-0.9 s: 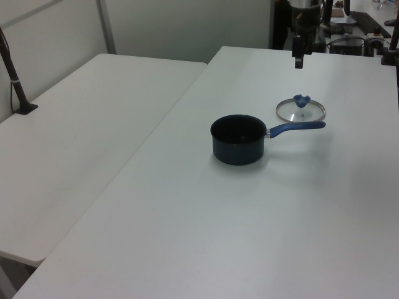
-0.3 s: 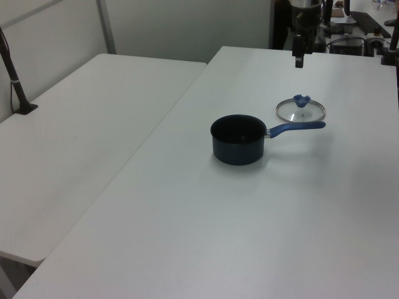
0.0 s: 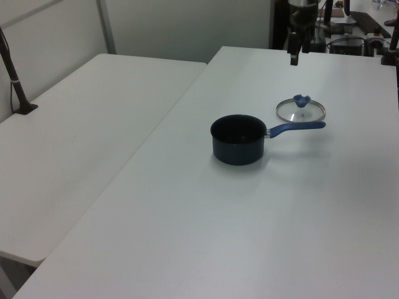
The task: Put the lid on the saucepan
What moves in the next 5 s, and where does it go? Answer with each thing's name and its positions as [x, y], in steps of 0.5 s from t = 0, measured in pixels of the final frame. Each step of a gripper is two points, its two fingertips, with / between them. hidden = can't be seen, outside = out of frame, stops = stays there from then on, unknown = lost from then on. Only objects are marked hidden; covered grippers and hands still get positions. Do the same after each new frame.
glass lid with blue knob: [301, 110] [301, 110] [301, 110] [301, 110] [299, 98] [274, 84] [249, 110] [240, 122] [239, 124] [238, 127] [238, 128]
gripper: [305, 54]/[294, 65] [296, 83]/[285, 94] [305, 92]/[296, 104] [303, 99]/[298, 107] [301, 87]/[296, 95] [279, 72]/[273, 79] [253, 98]/[246, 107] [245, 109]/[237, 118] [243, 112]/[236, 122] [244, 112]/[235, 124] [249, 85]/[237, 98]

